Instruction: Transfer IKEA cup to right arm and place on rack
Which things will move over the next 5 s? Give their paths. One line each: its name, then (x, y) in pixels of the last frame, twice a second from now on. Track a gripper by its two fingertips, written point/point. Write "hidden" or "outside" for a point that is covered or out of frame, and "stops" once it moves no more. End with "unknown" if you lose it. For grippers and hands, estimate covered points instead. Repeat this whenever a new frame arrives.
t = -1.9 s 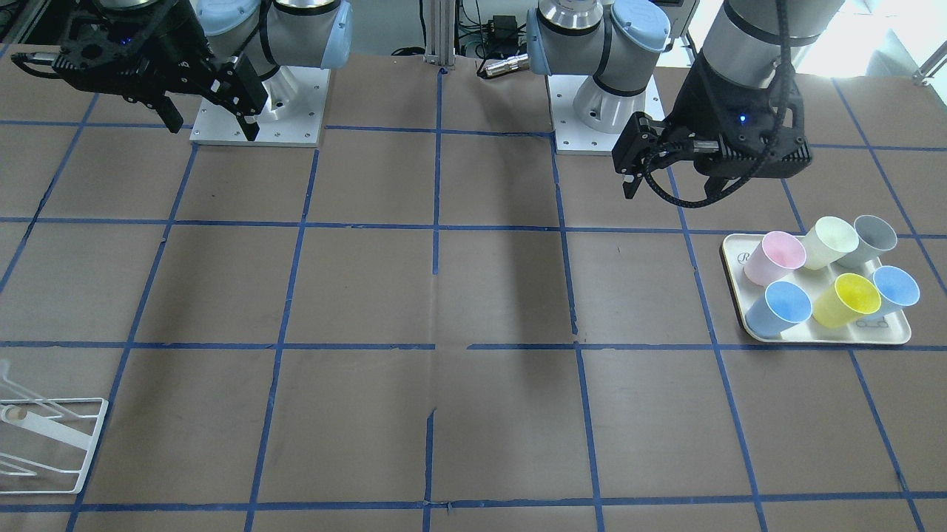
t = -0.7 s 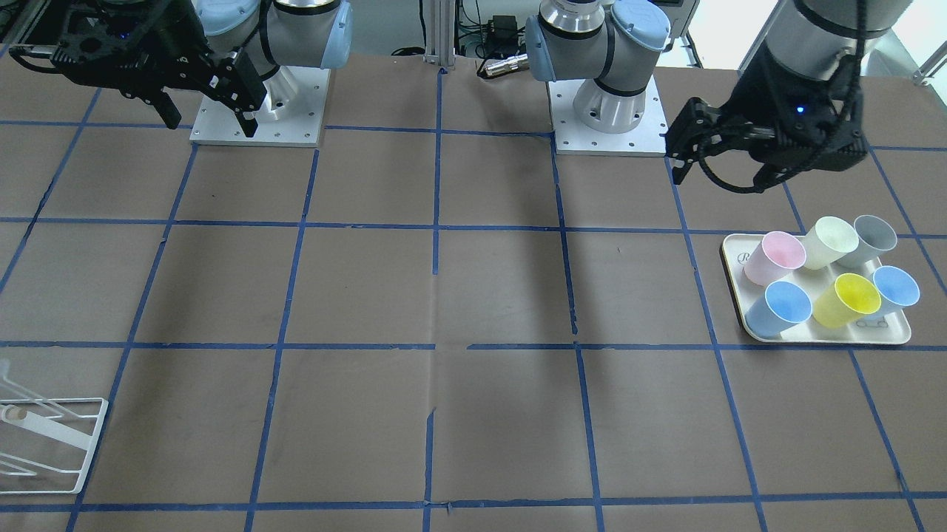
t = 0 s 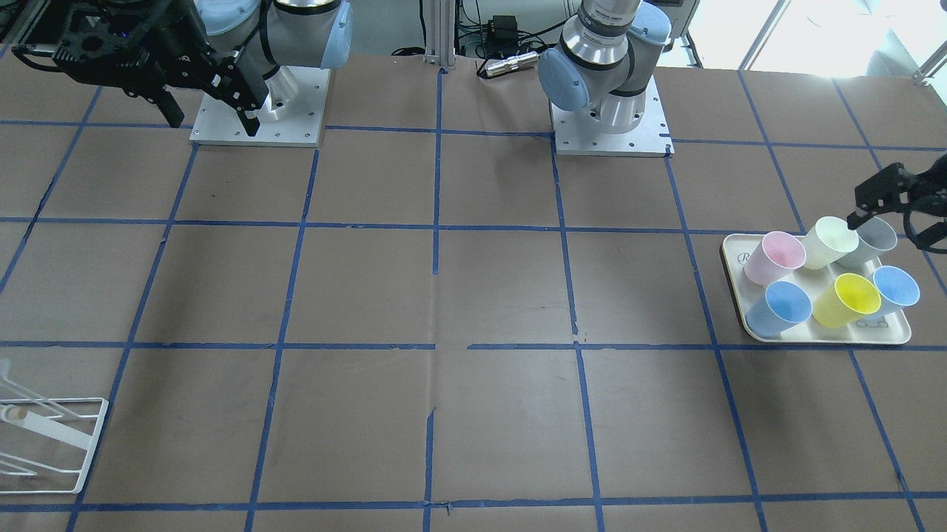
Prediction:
yellow plastic cup: (846, 300) (846, 300) (846, 300) (846, 300) (845, 300) (845, 300) (844, 300) (844, 299) (848, 293) (853, 287) (852, 278)
robot's left gripper: (914, 242)/(851, 224) (936, 301)/(880, 280) (915, 320)/(866, 299) (899, 316)/(853, 295) (891, 320)/(847, 300) (876, 316)/(848, 304) (873, 315)/(846, 304) (871, 316)/(849, 306) (861, 312)/(860, 312) (875, 311)/(874, 310) (877, 291)/(876, 291)
robot's right gripper: (252, 136)/(184, 128) (253, 134)/(185, 127) (257, 148)/(191, 142) (281, 171)/(229, 180) (302, 164)/(270, 192) (325, 159)/(307, 195) (339, 131)/(337, 184) (347, 123)/(352, 181) (348, 112)/(362, 172) (371, 96)/(382, 150) (373, 93)/(383, 146)

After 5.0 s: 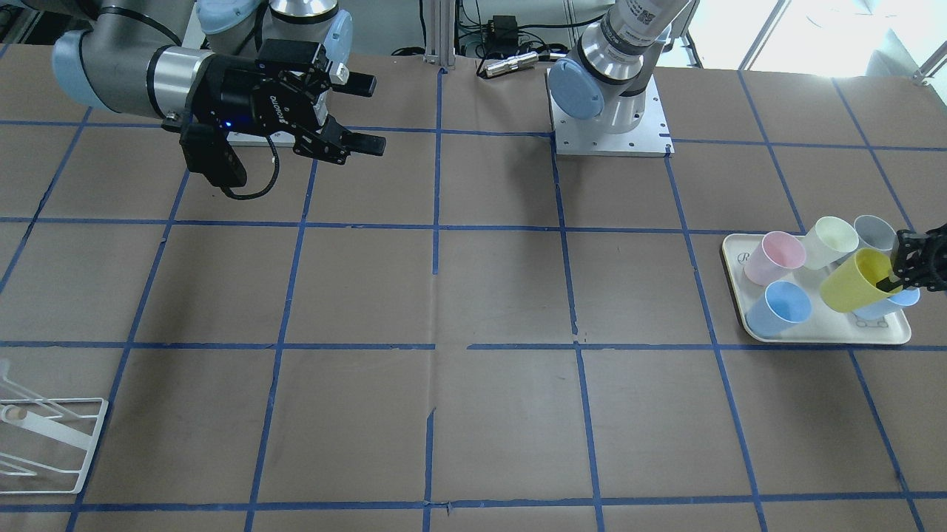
yellow plastic cup: (857, 281) (780, 246) (682, 206) (582, 166) (481, 125) (459, 109) (449, 96) (438, 83) stops
robot's left gripper: (879, 293)/(878, 292) (799, 260)/(798, 259) (679, 233)/(680, 232) (542, 194)/(542, 193) (480, 149)/(480, 147) (457, 132)/(457, 131) (446, 120)/(446, 118) (445, 112)/(445, 110) stops
robot's right gripper: (373, 93)/(383, 146) (371, 95)/(382, 148) (369, 97)/(382, 147) (377, 96)/(389, 143) (393, 98)/(403, 140) (397, 111)/(407, 146) (404, 101)/(416, 134) (405, 86)/(417, 118) (411, 78)/(420, 105) stops

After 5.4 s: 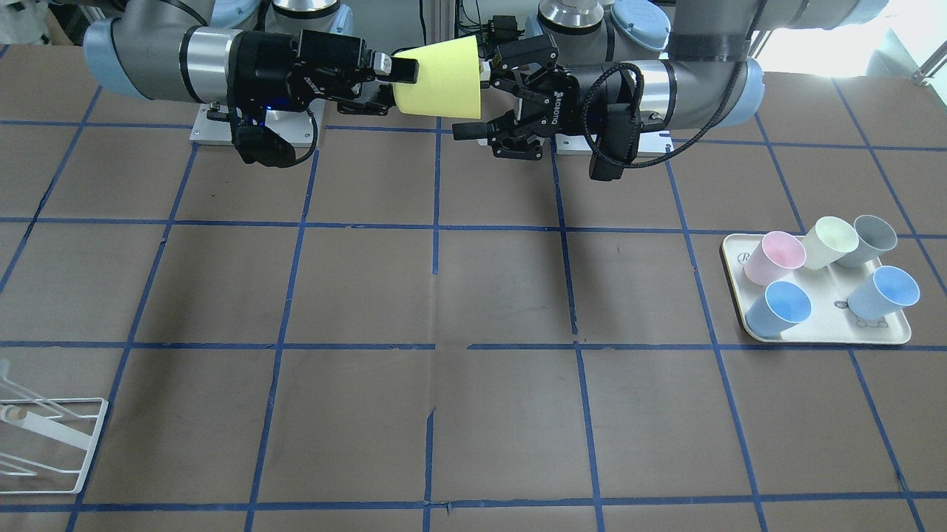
yellow plastic cup: (438, 80) (435, 77) (414, 106) (381, 156) (288, 189) (192, 225) (97, 269) (35, 305) (25, 326) (14, 347) (17, 364)
robot's left gripper: (448, 126)/(448, 87) (488, 136)/(489, 70) (569, 136)/(559, 75) (635, 179)/(588, 152) (672, 209)/(604, 203) (685, 205)/(612, 202) (710, 206)/(638, 205) (712, 203)/(638, 202) (714, 207)/(638, 207) (706, 203)/(631, 202) (703, 203)/(628, 202)
robot's right gripper: (415, 77)/(423, 100) (411, 76)/(420, 98) (394, 85)/(405, 106) (367, 149)/(358, 164) (293, 193)/(263, 196) (200, 210)/(156, 210) (97, 256)/(43, 259) (44, 299)/outside (23, 328)/outside (21, 339)/outside (23, 351)/outside

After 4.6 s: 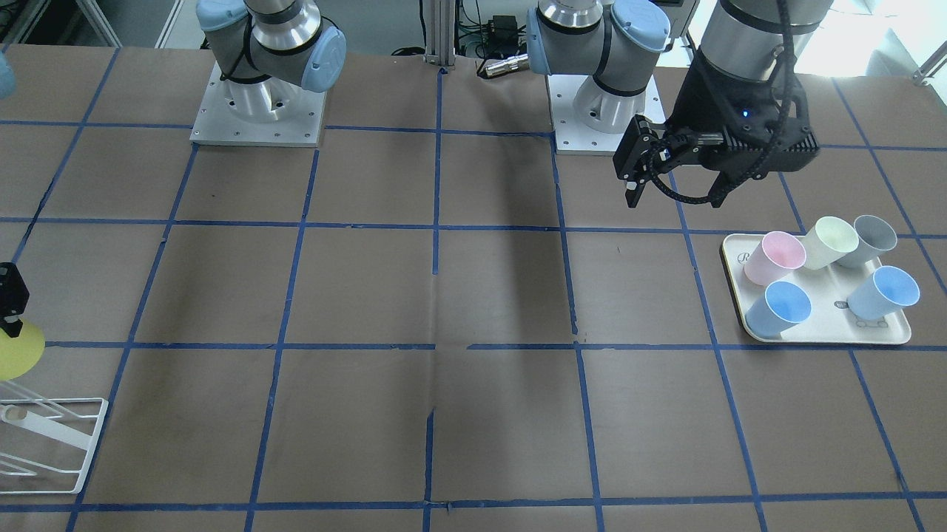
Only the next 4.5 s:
yellow plastic cup: (13, 349) (17, 366) (21, 370) (25, 373) stops
robot's right gripper: (21, 340)/outside (24, 352)/outside (37, 366)/outside (43, 366)/outside (30, 318)/outside (79, 202)/outside (203, 149)/(126, 148) (265, 141)/(194, 141) (267, 132)/(198, 131) (260, 131)/(191, 130)

